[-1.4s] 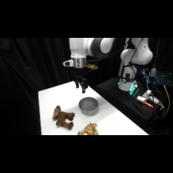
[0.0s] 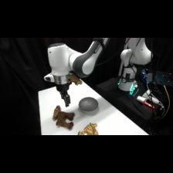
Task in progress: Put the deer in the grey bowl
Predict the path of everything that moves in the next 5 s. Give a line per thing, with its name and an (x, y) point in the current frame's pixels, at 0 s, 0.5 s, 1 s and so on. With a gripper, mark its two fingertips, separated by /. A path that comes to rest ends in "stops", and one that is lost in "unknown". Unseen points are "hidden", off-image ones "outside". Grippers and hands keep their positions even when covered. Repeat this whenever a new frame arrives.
brown plush deer: (63, 118) (63, 118) (63, 118) (62, 119) (60, 118) (59, 117) (59, 112) (67, 103) (79, 98) (87, 98) (89, 101)
black two-finger robot gripper: (63, 99)/(67, 106) (61, 108)/(64, 115) (60, 114)/(64, 122) (59, 117)/(61, 124) (58, 116)/(59, 122) (56, 116)/(57, 119) (56, 110)/(58, 112) (65, 100)/(66, 103) (76, 95)/(78, 97) (84, 96)/(86, 98) (86, 97)/(90, 101)

